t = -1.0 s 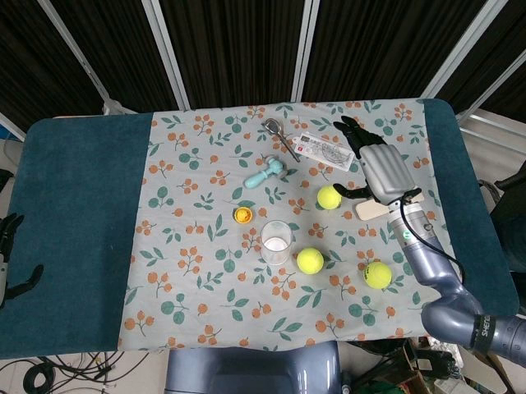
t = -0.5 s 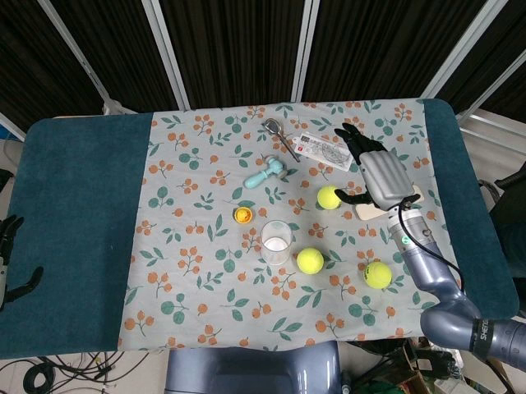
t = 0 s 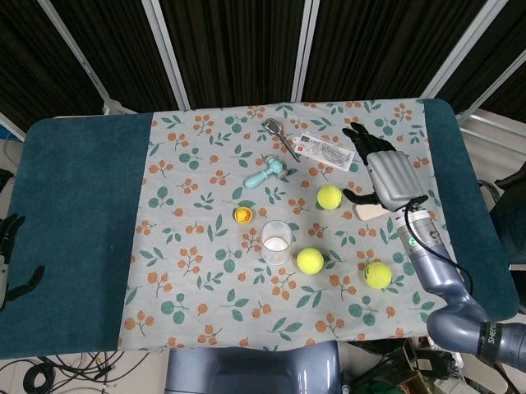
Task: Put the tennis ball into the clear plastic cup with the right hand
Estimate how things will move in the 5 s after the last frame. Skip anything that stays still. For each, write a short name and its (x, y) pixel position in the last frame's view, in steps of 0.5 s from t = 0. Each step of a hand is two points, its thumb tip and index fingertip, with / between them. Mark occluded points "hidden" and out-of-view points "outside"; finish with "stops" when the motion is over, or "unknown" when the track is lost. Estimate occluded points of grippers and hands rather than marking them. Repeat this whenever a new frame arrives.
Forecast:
yellow tennis ball: (377, 275) (377, 275) (377, 275) (377, 275) (377, 275) (374, 277) (370, 260) (350, 226) (311, 221) (290, 230) (281, 238)
left robot hand: (42, 267)/(24, 217) (39, 266)/(20, 216) (38, 265)/(18, 216) (37, 265)/(17, 216) (37, 265)/(16, 216) stops
right robot hand: (344, 190)/(343, 130) (374, 227)/(365, 170) (391, 273)/(379, 219) (385, 292)/(372, 242) (383, 295)/(370, 248) (375, 296)/(364, 256) (368, 275)/(361, 245) (348, 243)/(341, 209) (310, 238)/(299, 202) (290, 246)/(274, 205) (281, 253)/(259, 204)

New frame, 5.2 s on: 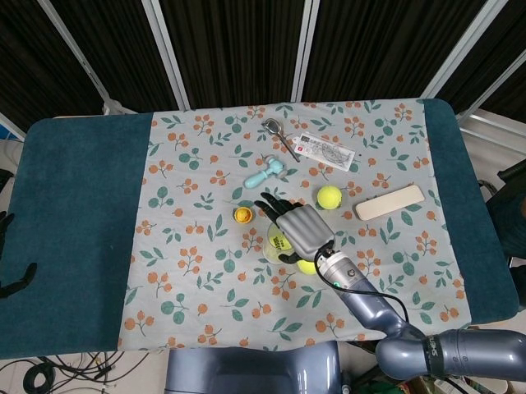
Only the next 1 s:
left robot hand: (34, 263)/(13, 214) (33, 264)/(12, 215) (42, 272)/(24, 222)
right robot hand: (279, 256)/(255, 203) (343, 239)/(330, 181) (436, 282)/(437, 227)

